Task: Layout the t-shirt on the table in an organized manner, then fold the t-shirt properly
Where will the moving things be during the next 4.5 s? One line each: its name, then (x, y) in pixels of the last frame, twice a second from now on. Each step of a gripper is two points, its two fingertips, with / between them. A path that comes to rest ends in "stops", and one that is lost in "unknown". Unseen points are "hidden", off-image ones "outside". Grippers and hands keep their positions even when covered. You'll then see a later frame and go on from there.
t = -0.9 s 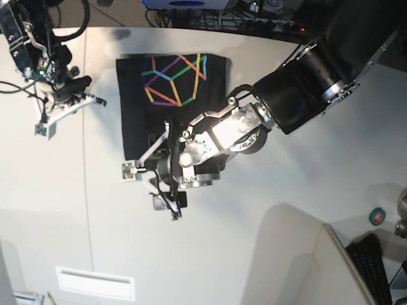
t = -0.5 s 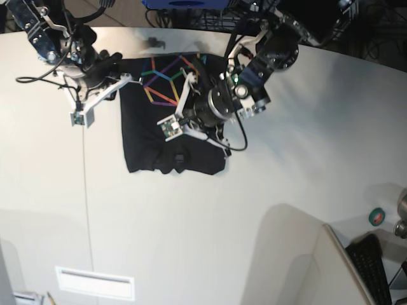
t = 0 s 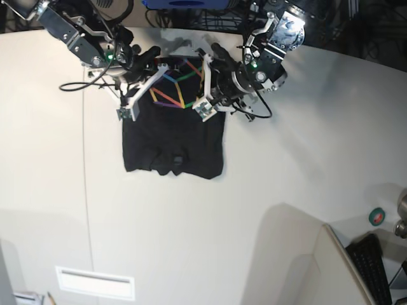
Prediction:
black t-shirt with colorful print: (174, 117) (190, 121) (190, 121) (188, 121) (188, 121) (183, 118) stops
robot's left gripper: (203, 97)/(203, 97) (224, 115)/(224, 115) (222, 124)/(222, 123) (235, 126)/(235, 126) (225, 114)/(225, 114) (238, 101)/(238, 101) (269, 96)/(269, 96) (280, 14)/(280, 14) outside outside
robot's right gripper: (146, 91)/(146, 91) (152, 89)/(151, 89) (184, 98)/(184, 98) (168, 95)/(167, 95) (168, 95)/(168, 95) (159, 96)/(158, 96) (173, 90)/(173, 90) (135, 13)/(134, 13) outside outside

